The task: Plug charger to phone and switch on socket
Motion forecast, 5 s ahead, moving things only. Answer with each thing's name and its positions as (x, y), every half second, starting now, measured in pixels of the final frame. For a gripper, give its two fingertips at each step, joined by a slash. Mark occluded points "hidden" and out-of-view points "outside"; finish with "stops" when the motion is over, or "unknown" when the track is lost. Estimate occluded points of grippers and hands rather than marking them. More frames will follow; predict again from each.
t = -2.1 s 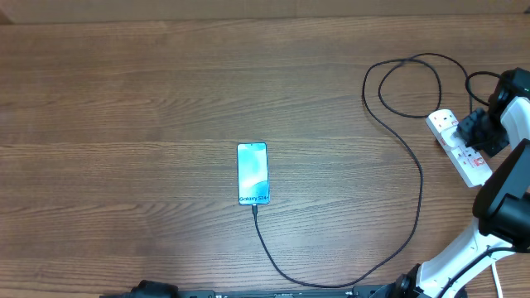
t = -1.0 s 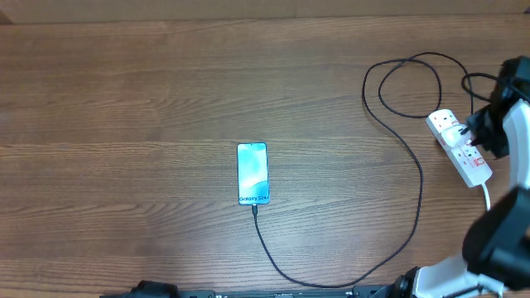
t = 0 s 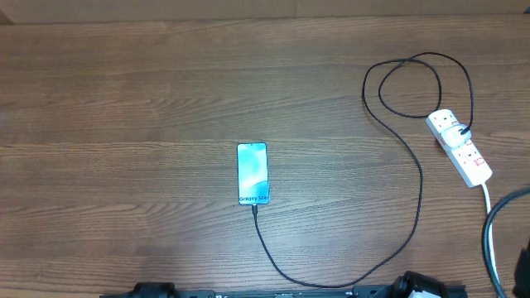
robot's right gripper: outside outside outside outside outside outside (465, 155)/(483, 161) (436, 153)/(455, 168) (431, 158)/(452, 178) (432, 158)/(452, 178) (414, 160)/(454, 173)

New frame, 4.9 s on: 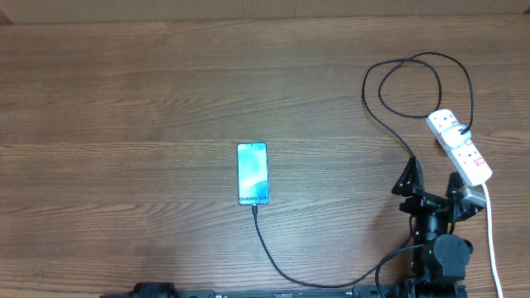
robot's left gripper: outside outside outside outside (95, 223)/(146, 210) (136, 173)/(181, 173) stops
robot's right gripper: (414, 159)/(452, 174) (429, 162)/(471, 178) stops

